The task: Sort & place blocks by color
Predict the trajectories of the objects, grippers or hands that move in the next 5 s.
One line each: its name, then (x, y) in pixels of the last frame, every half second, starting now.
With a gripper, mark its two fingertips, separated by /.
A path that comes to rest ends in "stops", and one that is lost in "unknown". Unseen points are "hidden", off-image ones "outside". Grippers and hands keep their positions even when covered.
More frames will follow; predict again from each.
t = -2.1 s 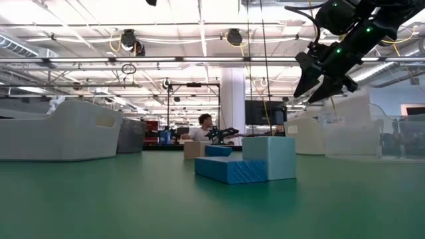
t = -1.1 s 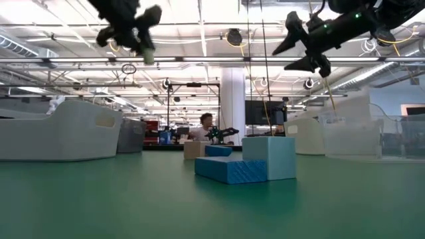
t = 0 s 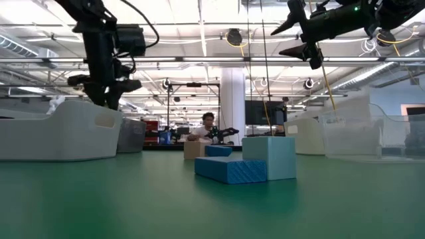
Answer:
robot's left gripper: (104, 114)/(113, 115) (98, 116)/(115, 119) (118, 109)/(134, 107) (186, 64)/(193, 50) (203, 29)/(207, 10) (207, 19)/outside (208, 11)/outside (205, 17)/outside stops
robot's right gripper: (272, 33)/(279, 51) (269, 35)/(276, 51) (265, 19)/(271, 35) (288, 45)/(295, 60) (337, 43)/(327, 61) outside/(421, 46) outside outside outside outside outside

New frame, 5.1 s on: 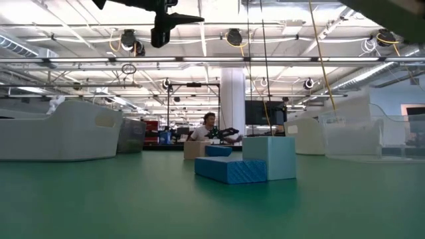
long wooden plank: (393, 15) (352, 20) (372, 80) (384, 147) (384, 153) stops
robot's left gripper: (204, 20)/outside (205, 18)/outside outside outside outside outside outside outside outside outside outside
robot's right gripper: outside/(412, 30) (350, 31)/(351, 38) (398, 79)/(398, 81) (421, 94)/(419, 95) (380, 69)/(378, 80) (328, 41)/(325, 57) (308, 32)/(306, 48) (301, 39)/(301, 53) (291, 39)/(293, 52) stops

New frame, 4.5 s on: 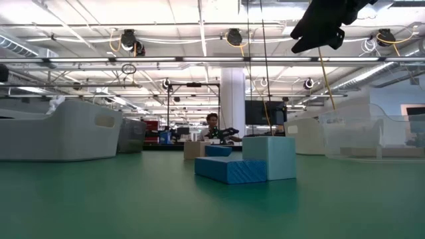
flat wooden block: hidden hidden hidden hidden (161, 31) (193, 19) (204, 24) (208, 26) (210, 24) stops
robot's left gripper: outside outside outside (11, 70)/outside (166, 34)/(171, 24) (192, 11)/(197, 1) (202, 27)/(207, 17) (208, 30)/(212, 19) (207, 25)/(211, 15) (209, 26)/(214, 16) (211, 25)/(215, 14)
robot's right gripper: (291, 38)/(292, 52) (291, 38)/(293, 52) (291, 38)/(293, 52) (275, 29)/(277, 42) (257, 29)/(265, 43) outside/(235, 10) (206, 20)/(213, 29) (211, 28)/(221, 32) (218, 32)/(229, 34) (215, 27)/(225, 32) (217, 28)/(220, 30)

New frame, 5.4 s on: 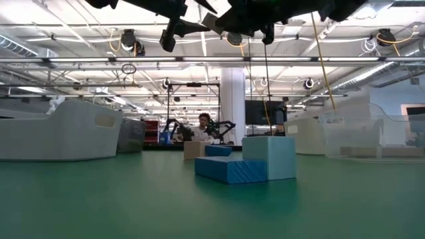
flat wooden block: (214, 23) (296, 53) (370, 82) (406, 112) (410, 153) stops
thick wooden block: (197, 150) (197, 150) (197, 150) (197, 150) (197, 150) (197, 150) (195, 150) (188, 144) (206, 118) (215, 72) (222, 32)
robot's left gripper: (211, 27)/(217, 11) (212, 32)/(222, 3) (212, 47)/(223, 26) (183, 91)/(197, 79) (186, 125)/(201, 116) (187, 143)/(202, 137) (190, 150)/(206, 145) (186, 154)/(195, 151) (210, 118)/(219, 111) (223, 50)/(228, 38) (227, 37)/(232, 26)
robot's right gripper: (219, 28)/(221, 30) (278, 40)/(279, 43) (390, 75)/(391, 77) (410, 93)/(413, 96) (405, 97)/(410, 100) (396, 97)/(406, 101) (381, 112)/(391, 115) (384, 123)/(395, 126) (373, 122)/(386, 126) (353, 107)/(367, 118) (278, 11)/(283, 41)

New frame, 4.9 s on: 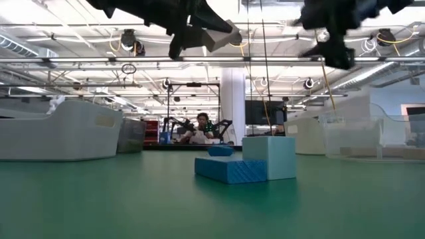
thick wooden block: (222, 36) (223, 22) (220, 32) (214, 42) (212, 46) (220, 49) (267, 55) (348, 62) (389, 90) (376, 137) (375, 148)
robot's left gripper: (226, 41)/(230, 31) (230, 25)/(234, 17) (227, 36)/(229, 30) (222, 47)/(224, 45) (219, 51)/(221, 48) (221, 47)/(227, 38) (219, 50)/(227, 38) (204, 74)/(212, 64) (199, 80)/(208, 70) (200, 79)/(208, 70) (210, 84)/(216, 78)
robot's right gripper: (290, 25)/(296, 54) outside/(259, 24) (231, 15)/(235, 43) (211, 28)/(214, 57) (210, 39)/(213, 58) (211, 39)/(213, 53) (256, 40)/(260, 53) (348, 45)/(356, 57) (407, 84)/(419, 90) (390, 87)/(409, 97) (330, 49)/(344, 69)

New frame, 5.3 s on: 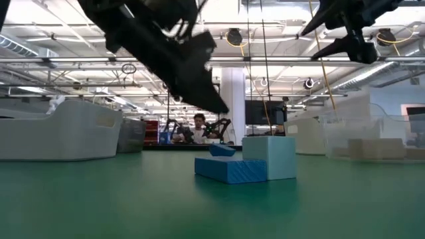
blue half-round block: (222, 151) (218, 151) (222, 151) (225, 149) (234, 131) (230, 68) (215, 24) (161, 39) (95, 79) (66, 84) (66, 85)
robot's left gripper: (220, 112)/(227, 111) (217, 150)/(228, 150) (214, 157)/(222, 158) (218, 154)/(226, 154) (228, 135)/(236, 132) (231, 71)/(238, 64) (213, 26)/(218, 13) (164, 51)/(167, 40) (72, 88)/(71, 86) (59, 88)/(57, 86) (57, 88)/(60, 85)
robot's right gripper: (303, 34)/(313, 55) (296, 42)/(305, 61) (289, 55)/(297, 76) (285, 36)/(288, 60) (284, 27)/(285, 51) (282, 14)/(281, 38) (276, 23)/(276, 46) (274, 27)/(275, 50) (273, 30)/(275, 53) stops

